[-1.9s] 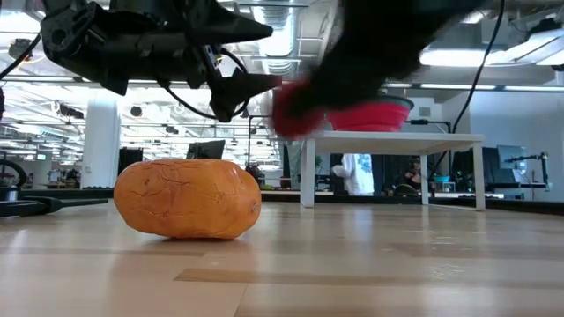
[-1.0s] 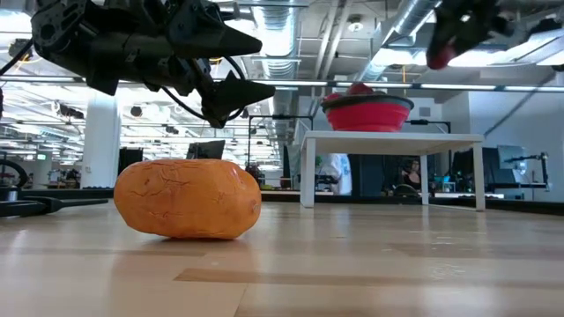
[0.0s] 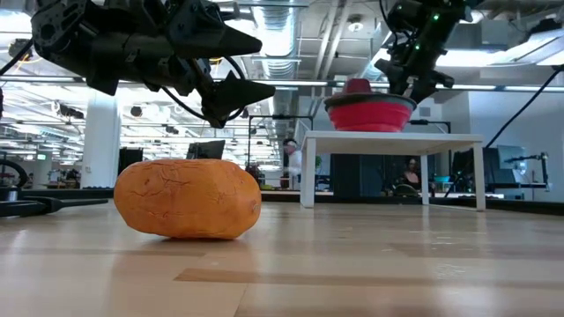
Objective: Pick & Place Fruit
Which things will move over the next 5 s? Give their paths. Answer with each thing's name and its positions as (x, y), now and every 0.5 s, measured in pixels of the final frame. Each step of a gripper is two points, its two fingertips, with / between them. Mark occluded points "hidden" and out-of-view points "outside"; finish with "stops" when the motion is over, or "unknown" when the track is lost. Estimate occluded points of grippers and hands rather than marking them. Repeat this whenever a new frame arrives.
orange papaya: (187, 199) (187, 199) (187, 199) (187, 199) (191, 199) (205, 200) (227, 201) (227, 201) (221, 201) (228, 195) (267, 178)
robot's left gripper: (274, 91)/(261, 50) (274, 91)/(261, 51) (273, 94)/(260, 55) (235, 117)/(201, 79) (196, 119)/(126, 83) (218, 203)/(155, 175) (220, 199)/(163, 172) (225, 191)/(169, 161) (212, 181)/(143, 142) (202, 153)/(156, 122) (173, 92)/(152, 66)
robot's right gripper: (390, 110)/(405, 112) (388, 107)/(403, 109) (380, 69)/(392, 74) outside (258, 3)/(265, 20) outside outside/(261, 11) (204, 16)/(247, 104) (150, 185)/(235, 205) (244, 237)/(266, 227) (274, 189)/(289, 175)

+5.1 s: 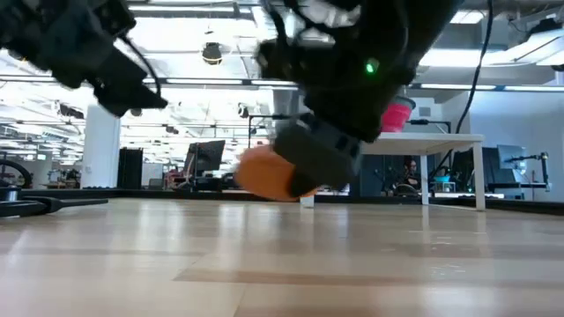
orange papaya: (277, 173) (342, 107) (316, 16) (269, 15) (261, 55) (253, 86) (254, 84) (253, 85) (252, 89) (251, 91) (301, 126)
robot's left gripper: (166, 104)/(148, 80) (175, 95)/(157, 70) (257, 23)/outside (275, 7)/outside (274, 63)/(268, 41) (271, 81)/(264, 59) (271, 80)/(263, 58) (271, 82)/(263, 60) (270, 85)/(262, 63) (268, 91)/(260, 69) (260, 64)/(243, 27)
robot's right gripper: (290, 188)/(302, 172) (350, 125)/(358, 131) (306, 29)/(311, 50) (253, 26)/(264, 50) (281, 79)/(296, 102) (245, 82)/(263, 107) (203, 94)/(230, 111) (215, 86)/(241, 103) (216, 83)/(242, 104) (219, 88)/(241, 106) (258, 133)/(279, 146)

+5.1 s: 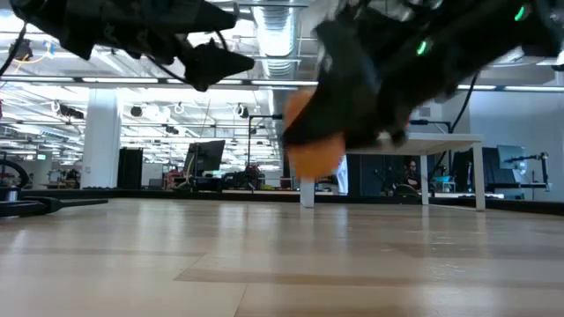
orange papaya: (314, 135) (381, 49) (390, 71) (388, 83) (390, 85) (389, 87) (386, 92) (384, 97) stops
black utensil with metal end: (26, 206) (26, 206) (26, 206) (26, 206) (26, 206) (26, 206) (26, 206) (26, 206) (26, 206) (28, 205) (37, 200)
dark red apple: hidden (356, 92) (356, 92) (356, 92) (356, 92) (353, 92) (345, 92) (338, 92) stops
robot's left gripper: (254, 64)/(237, 27) (235, 95)/(218, 63) (235, 91)/(218, 58) (235, 89)/(218, 56) (236, 89)/(218, 55) (235, 89)/(218, 55) (236, 89)/(221, 55) (236, 89)/(221, 55) (207, 103)/(194, 75) (9, 201)/(17, 189) (5, 219)/(13, 218)
robot's right gripper: (279, 140)/(299, 150) (367, 49)/(382, 57) (375, 79)/(393, 81) (368, 80)/(389, 83) (366, 65)/(387, 68) (394, 58)/(404, 60) (398, 86)/(399, 86) (397, 71)/(398, 71) (362, 27)/(362, 27) (333, 69)/(333, 69) (339, 69)/(339, 69)

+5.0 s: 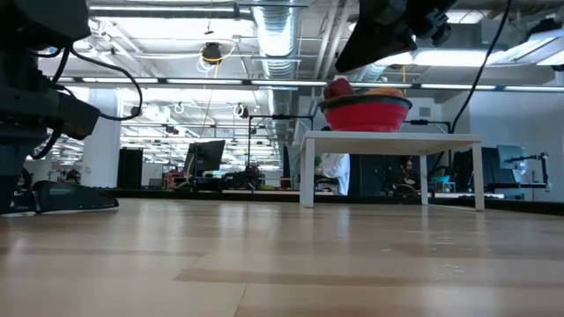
black utensil with metal end: (37, 200) (133, 207) (229, 215) (266, 217) (265, 217) (266, 216) (270, 165) (275, 87) (292, 23) hidden hidden
robot's left gripper: (5, 219)/(13, 218) (83, 197)/(85, 195) (231, 37)/(231, 30) (235, 83)/(233, 77) (270, 197)/(259, 191) (248, 221)/(237, 222) (238, 231)/(235, 232) (268, 65)/(266, 55) outside outside outside
robot's right gripper: (339, 69)/(339, 69) (379, 54)/(380, 55) (305, 105)/(326, 115) (327, 38)/(353, 64) (321, 37)/(347, 59) outside/(384, 31) outside/(422, 29) outside/(432, 37) outside/(222, 29) outside outside

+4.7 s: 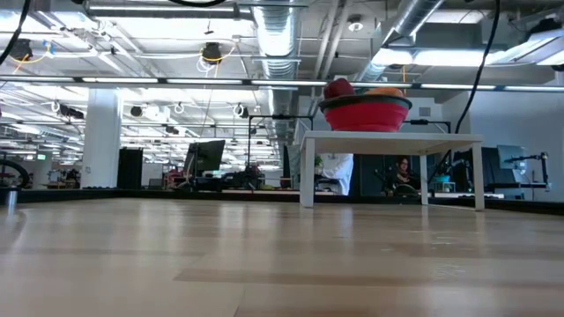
orange papaya: (382, 99) (382, 99) (382, 99) (382, 99) (382, 99) (382, 99) (382, 99) (382, 99) (379, 98) (373, 98) (370, 99)
black utensil with metal end: hidden hidden hidden hidden hidden hidden (437, 62) (443, 101) (446, 127) (447, 130) (449, 131)
robot's left gripper: outside outside outside outside outside (197, 38)/(174, 4) (193, 67)/(174, 36) (195, 63)/(176, 31) (196, 59)/(177, 26) stops
robot's right gripper: outside outside outside outside outside outside/(339, 6) (447, 74)/(456, 75) (451, 117)/(460, 117) (449, 133)/(459, 133) (443, 133)/(455, 133) (440, 115)/(461, 117)

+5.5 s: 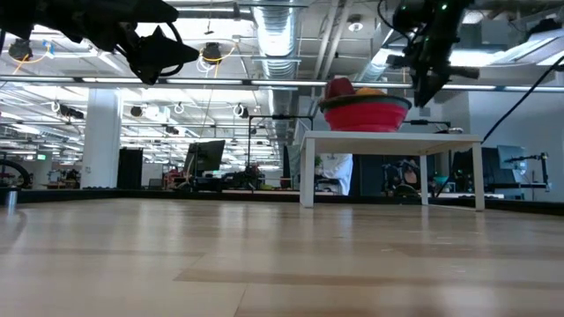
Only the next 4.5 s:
orange papaya: (370, 99) (367, 99) (358, 98) stops
red bowl with grey rim: (365, 113) (362, 113) (353, 113) stops
dark red apple: (339, 92) (336, 92) (327, 92) stops
robot's left gripper: (198, 54)/(179, 19) (198, 54)/(179, 19) (198, 52)/(179, 17) (198, 52)/(179, 17) (198, 50)/(179, 15) (200, 47)/(181, 10) (200, 47)/(181, 10) (201, 46)/(183, 10) (203, 49)/(188, 15) (201, 32)/(190, 12)
robot's right gripper: (417, 107)/(421, 108) (410, 120)/(411, 120) (404, 119)/(404, 119) (433, 92)/(433, 92) (429, 72)/(428, 72) (433, 14)/(432, 14) outside (484, 15)/(483, 16) (462, 63)/(461, 63) (457, 67)/(456, 67)

